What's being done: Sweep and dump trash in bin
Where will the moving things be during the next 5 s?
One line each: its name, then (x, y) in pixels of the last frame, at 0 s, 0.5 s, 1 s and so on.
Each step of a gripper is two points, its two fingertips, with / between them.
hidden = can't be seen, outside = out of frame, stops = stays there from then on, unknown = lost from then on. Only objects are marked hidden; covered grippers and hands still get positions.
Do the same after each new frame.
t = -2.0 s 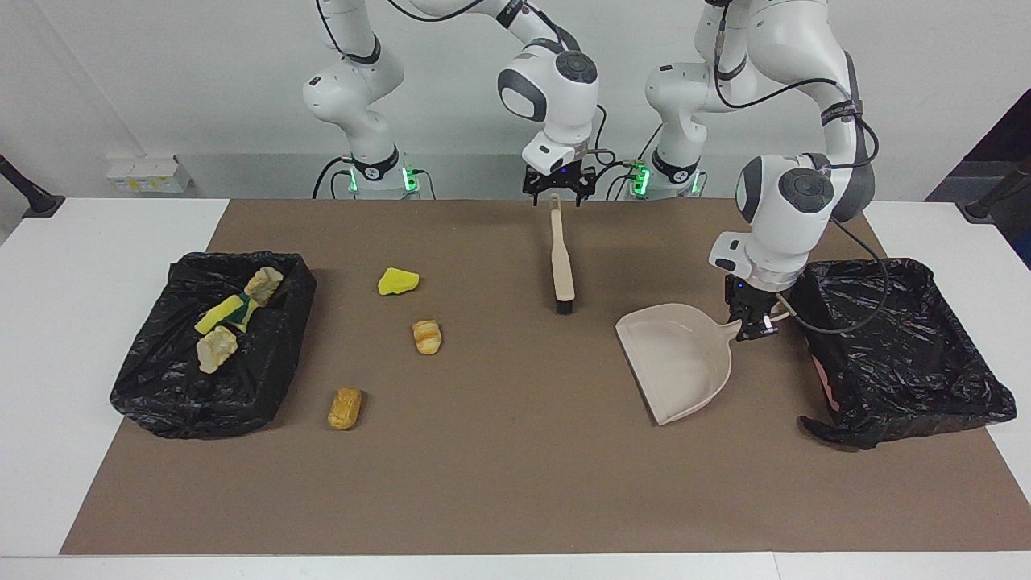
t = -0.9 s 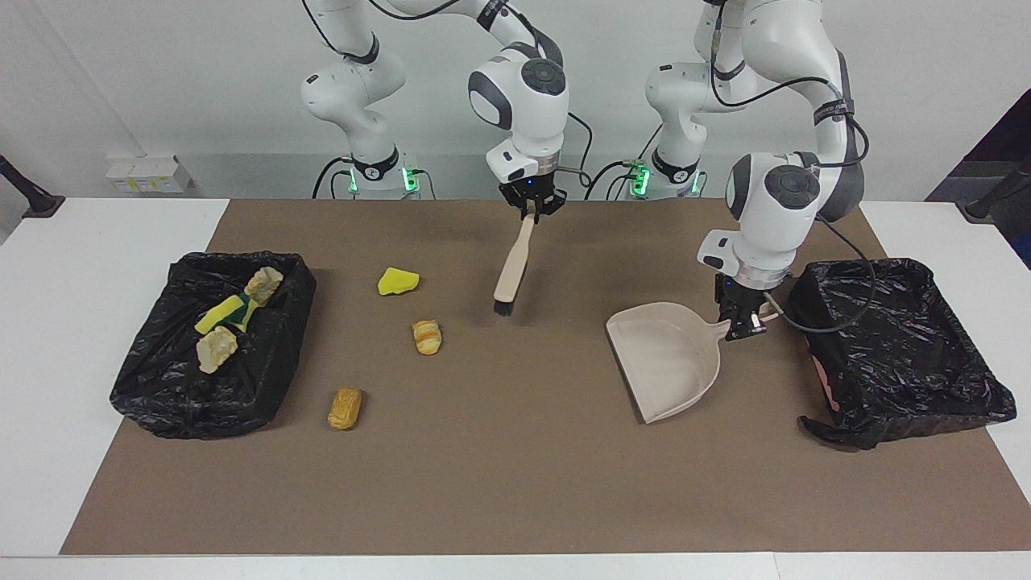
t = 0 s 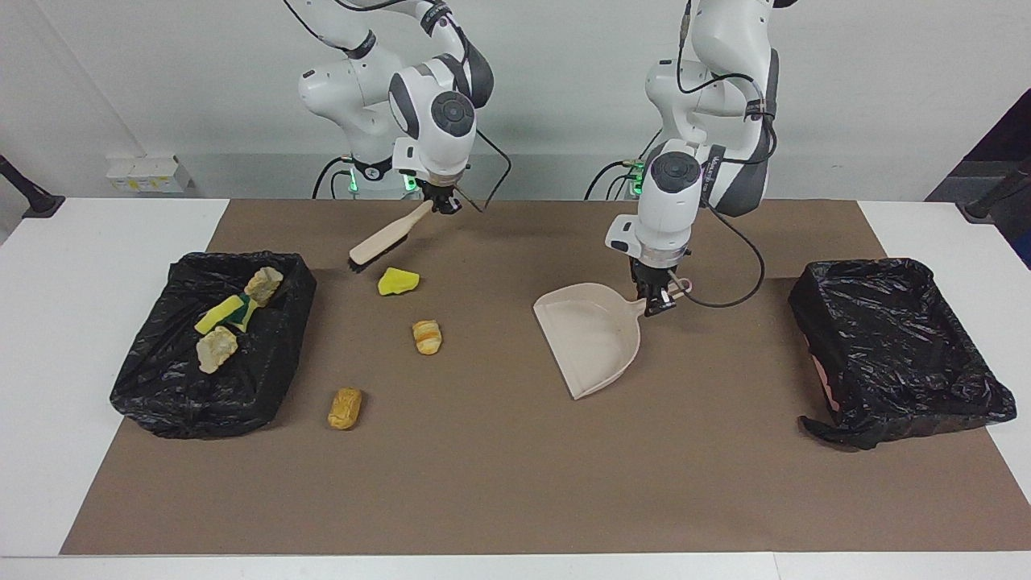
beige hand brush: (387, 238) (393, 258) (406, 287) (458, 308) (521, 297) (539, 302) (519, 337) (464, 369) (477, 364) (539, 331) (496, 337)
yellow sponge piece: (398, 282) (401, 285) (417, 309) (475, 331) (546, 319) (574, 310) (570, 317) stops
striped croissant piece: (427, 337) (427, 337) (427, 337) (471, 364) (498, 375) (499, 375) (499, 375) (499, 375) (512, 371) (574, 350) (571, 351)
robot's right gripper: (431, 202)/(438, 210) (429, 217)/(436, 224) (432, 242)/(441, 247) (463, 272)/(474, 275) (514, 252)/(525, 251) (536, 240)/(547, 238) (502, 286)/(514, 284) (447, 316)/(460, 314) (497, 297)/(508, 295) (519, 280)/(530, 277) (476, 284)/(488, 282)

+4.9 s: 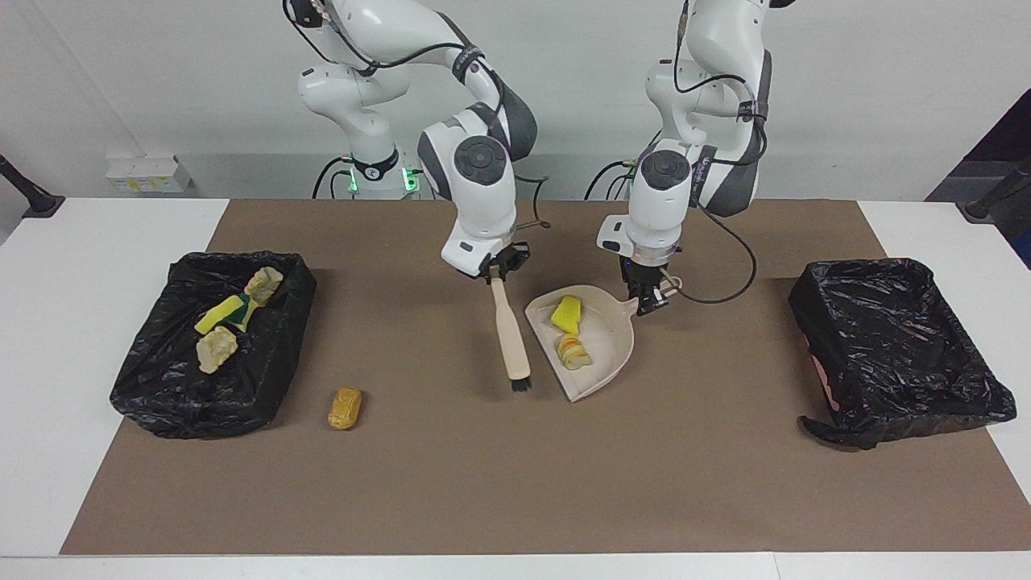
beige hand brush: (509, 333) (430, 357) (413, 363) (398, 369) (465, 348) (526, 314) (548, 289) (547, 275) (549, 258) (569, 235) (569, 238)
beige dustpan: (583, 337) (578, 337) (578, 337) (578, 337) (578, 337) (578, 337) (580, 338) (602, 339) (656, 337) (753, 319) (805, 311)
yellow sponge piece: (567, 314) (561, 314) (561, 314) (561, 314) (561, 314) (568, 312) (575, 312) (590, 316) (630, 317) (718, 304) (767, 298)
striped croissant piece: (572, 351) (567, 351) (567, 351) (567, 351) (567, 351) (586, 346) (606, 342) (629, 341) (683, 333) (771, 307) (818, 298)
golden bread roll: (345, 408) (345, 408) (370, 405) (411, 401) (496, 382) (560, 358) (581, 346) (603, 346) (659, 346) (758, 330) (810, 322)
robot's left gripper: (634, 303)/(642, 314) (627, 302)/(635, 312) (627, 301)/(635, 312) (627, 302)/(635, 312) (627, 302)/(636, 312) (628, 302)/(636, 312) (629, 302)/(637, 313) (643, 305)/(653, 315) (697, 282)/(711, 291) (771, 255)/(788, 261) (874, 241)/(894, 246)
robot's right gripper: (489, 282)/(501, 280) (380, 308)/(393, 308) (319, 318)/(332, 320) (361, 317)/(374, 317) (453, 292)/(464, 289) (502, 265)/(513, 261) (515, 246)/(525, 241) (510, 229)/(520, 226) (537, 208)/(548, 207) (559, 191)/(569, 191) (558, 197)/(568, 197)

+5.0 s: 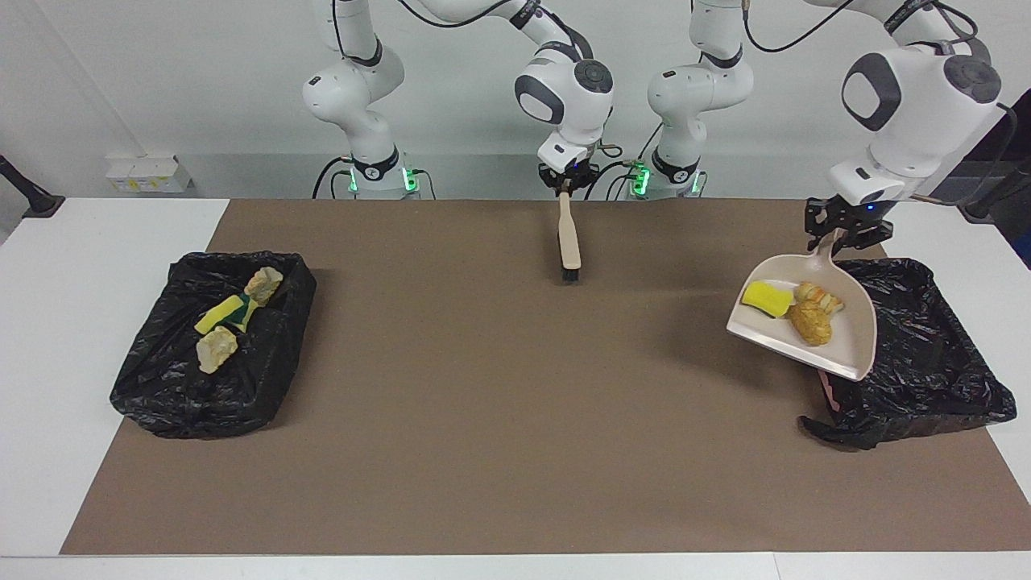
beige dustpan: (805, 311) (922, 313) (971, 310) (981, 302) (978, 307) (928, 321) (775, 350) (639, 366) (563, 365) stops
yellow sponge piece: (767, 298) (880, 298) (928, 300) (923, 301) (915, 308) hidden hidden (920, 308) stops
striped croissant piece: (818, 298) (941, 306) (962, 327) (903, 342) stops
golden bread roll: (810, 322) (919, 327) (924, 337) (865, 342) stops
robot's left gripper: (874, 241)/(894, 246) (1009, 248)/outside outside outside outside (902, 278)/(924, 285) (737, 296)/(756, 299) (572, 302)/(588, 303) (561, 308)/(576, 309) (560, 309)/(575, 311) (552, 310)/(589, 313)
robot's right gripper: (558, 197)/(568, 197) (558, 204)/(568, 204) (560, 209)/(576, 210) (538, 241)/(571, 245) (436, 272)/(481, 281) (311, 208)/(360, 221) (275, 177)/(328, 190) (257, 182)/(316, 191) stops

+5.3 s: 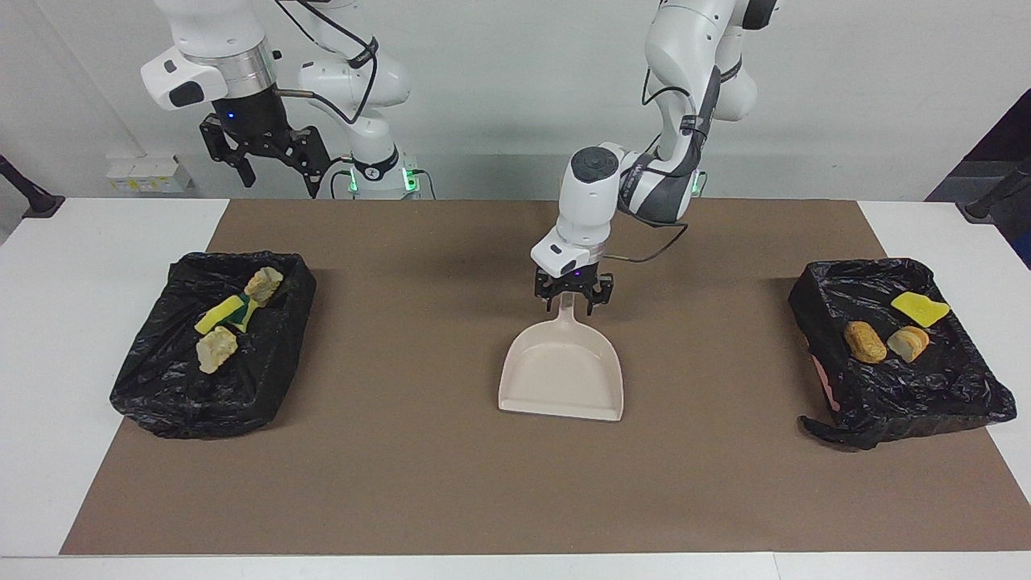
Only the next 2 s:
robot's left gripper: (579, 317)/(625, 318) (692, 283)/(744, 286) (742, 240)/(798, 240) (760, 208)/(818, 208) (758, 203)/(814, 205)

